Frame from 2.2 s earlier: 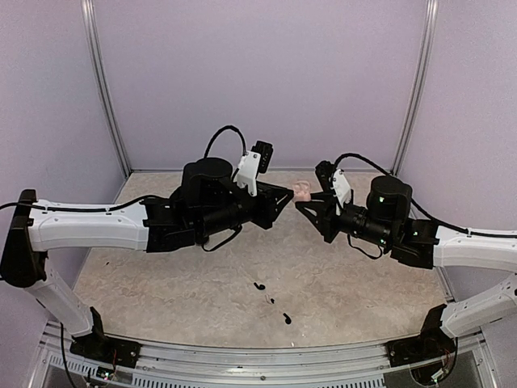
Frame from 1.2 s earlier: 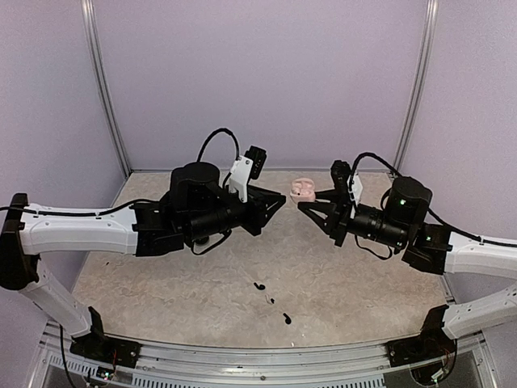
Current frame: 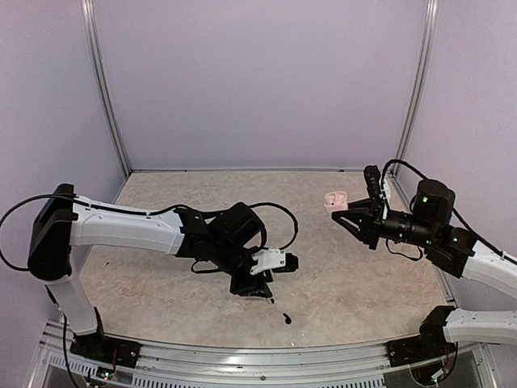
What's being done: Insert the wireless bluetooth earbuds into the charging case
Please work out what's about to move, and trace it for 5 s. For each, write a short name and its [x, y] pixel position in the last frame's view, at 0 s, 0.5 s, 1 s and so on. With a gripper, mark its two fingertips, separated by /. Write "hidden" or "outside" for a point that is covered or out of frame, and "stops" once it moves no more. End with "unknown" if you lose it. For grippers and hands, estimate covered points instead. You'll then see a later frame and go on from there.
pink charging case: [336, 203] [341, 203] [342, 205] [343, 205] [341, 204] [323, 199] [307, 195] [295, 193] stops
white earbud: [270, 300] hidden hidden hidden hidden hidden [277, 185] [292, 194] [292, 192] [292, 186] [294, 187]
robot's left gripper: [270, 282]/[270, 297] [273, 299]/[270, 310] [271, 301]/[268, 309] [271, 302]/[269, 307] [273, 277]/[273, 282] [267, 193]/[271, 200] [277, 186]/[281, 191] [290, 194]/[294, 199] [290, 191]/[294, 196] stops
robot's right gripper: [334, 214]/[337, 210] [339, 214]/[341, 210] [340, 216]/[343, 212] [341, 216]/[343, 212] [342, 214]/[345, 210] [331, 202]/[334, 198] [301, 212]/[303, 204] [289, 208]/[292, 201] stops

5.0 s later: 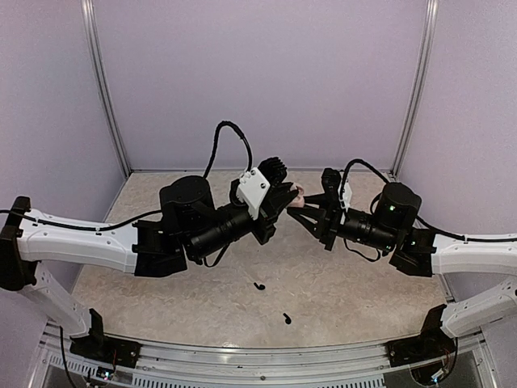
pink charging case: [294, 195] [295, 195] [296, 192] [296, 198] [294, 209] [293, 220] [291, 225] [289, 229] [288, 230] [287, 229] [289, 222]
white earbud: [294, 188] [294, 190] [297, 194] [295, 201] [292, 212] [289, 223] hidden hidden hidden hidden hidden
robot's left gripper: [291, 187]/[295, 192] [292, 189]/[296, 195] [291, 189]/[299, 199] [284, 176]/[303, 201] [238, 155]/[269, 195] [254, 200]/[269, 249] [274, 219]/[284, 266] [276, 221]/[286, 271] [278, 224]/[287, 275] [268, 214]/[283, 265] [273, 223]/[282, 262]
robot's right gripper: [288, 210]/[292, 202] [289, 209]/[293, 201] [291, 206]/[295, 199] [292, 206]/[295, 199] [295, 218]/[297, 210] [294, 234]/[294, 225] [290, 242]/[288, 233] [290, 243]/[288, 234] [289, 242]/[288, 233] [288, 236]/[287, 229] [286, 242]/[285, 237]

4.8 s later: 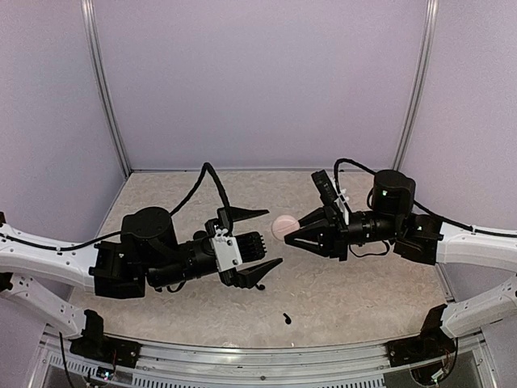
pink charging case: [285, 228] [295, 214] [305, 200] [318, 190] [328, 193] [328, 202] stops
black round charging case: [201, 238] [201, 238] [201, 238] [201, 238] [201, 238] [201, 238] [201, 238] [201, 238] [201, 238] [201, 238] [216, 244]
robot's left gripper: [267, 213]/[280, 260] [276, 226]/[282, 255] [254, 194]/[271, 234] [198, 158]/[232, 179] [177, 166]/[210, 168] [174, 175]/[206, 174] [168, 182]/[199, 178] [171, 211]/[198, 207] [183, 233]/[205, 235] [189, 237]/[206, 240] [197, 235]/[211, 240]
robot's right gripper: [286, 239]/[286, 233] [285, 244]/[284, 239] [290, 224]/[291, 220] [317, 195]/[319, 195] [329, 196]/[331, 198] [327, 206]/[330, 207] [332, 202]/[343, 205] [342, 185]/[357, 188] [332, 187]/[346, 185] [333, 181]/[346, 179] [333, 181]/[346, 179]

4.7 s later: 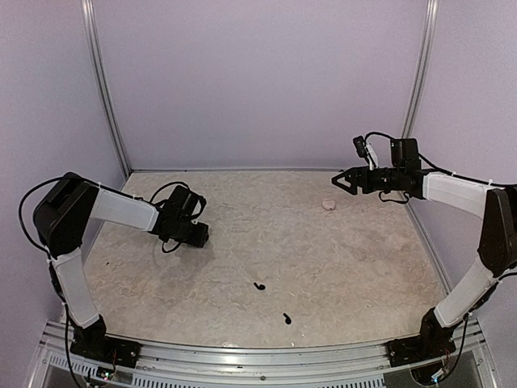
black round charging case: [201, 238] [228, 249] [260, 241] hidden hidden hidden hidden [277, 226] [278, 226] [274, 244] [268, 258]
robot's left gripper: [193, 235]/[206, 238] [222, 241]/[234, 251] [259, 228]/[266, 250] [267, 243]/[270, 267] [268, 248]/[270, 272] [270, 251]/[272, 275] [254, 228]/[265, 269] [231, 204]/[255, 239] [247, 216]/[264, 258] [252, 245]/[257, 276] [254, 252]/[255, 270]
robot's right gripper: [332, 181]/[345, 179] [330, 193]/[340, 192] [307, 227]/[310, 226] [293, 246]/[293, 245] [275, 258]/[276, 257] [269, 261]/[271, 260] [269, 253]/[270, 253] [283, 216]/[283, 216] [284, 227]/[283, 227] [276, 244]/[275, 246] [272, 256]/[271, 258]

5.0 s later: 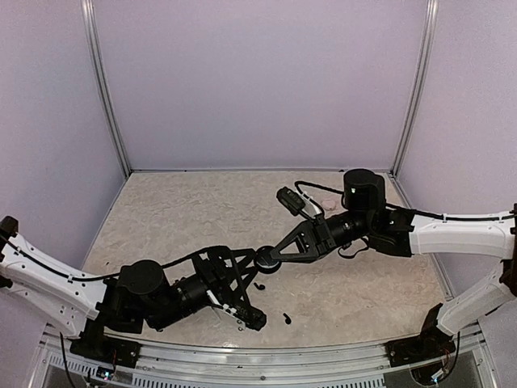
black round charging case: [267, 259] [265, 268] [264, 269] [276, 250] [278, 235] [277, 224] [283, 235] [282, 238] [278, 229] [273, 246] [267, 271]
robot's left gripper: [254, 253]/[255, 270] [258, 262]/[258, 272] [258, 265]/[258, 272] [269, 249]/[269, 260] [265, 220]/[266, 232] [271, 223]/[270, 232] [277, 235]/[276, 241] [276, 237]/[275, 243] [274, 230]/[274, 237] [266, 247]/[266, 259] [259, 269]/[259, 277]
robot's right gripper: [271, 256]/[270, 258] [268, 264]/[267, 267] [267, 263]/[266, 271] [298, 197]/[301, 193] [317, 203]/[319, 178] [293, 252]/[290, 224] [287, 253]/[286, 238] [286, 250]/[285, 242] [285, 245]/[284, 237] [302, 250]/[296, 219] [303, 259]/[292, 246]

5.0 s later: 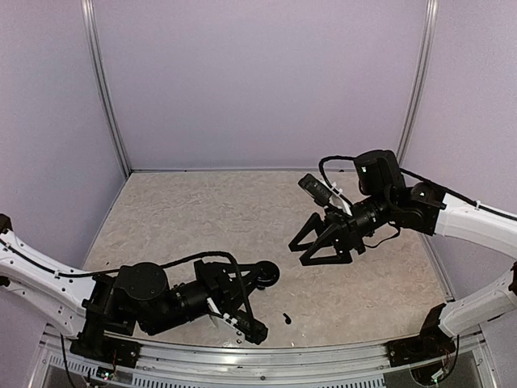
black round charging case: [267, 273] [269, 272] [269, 275] [268, 277] [268, 276] [275, 253] [282, 216] [284, 190] [280, 196] [280, 207] [279, 231]
robot's left gripper: [259, 269]/[259, 277] [262, 269]/[261, 275] [262, 273]/[260, 279] [263, 274]/[261, 279] [263, 274]/[261, 279] [262, 266]/[259, 277] [228, 206]/[245, 244] [250, 179]/[273, 224] [269, 187]/[284, 225] [275, 188]/[286, 214] [277, 217]/[281, 246]
robot's right gripper: [302, 260]/[292, 247] [292, 263]/[281, 258] [280, 265]/[273, 265] [276, 274]/[270, 273] [274, 276]/[269, 276] [272, 275]/[269, 276] [294, 204]/[291, 203] [290, 190]/[288, 188] [284, 200]/[283, 198] [282, 203]/[281, 201] [286, 227]/[282, 222]

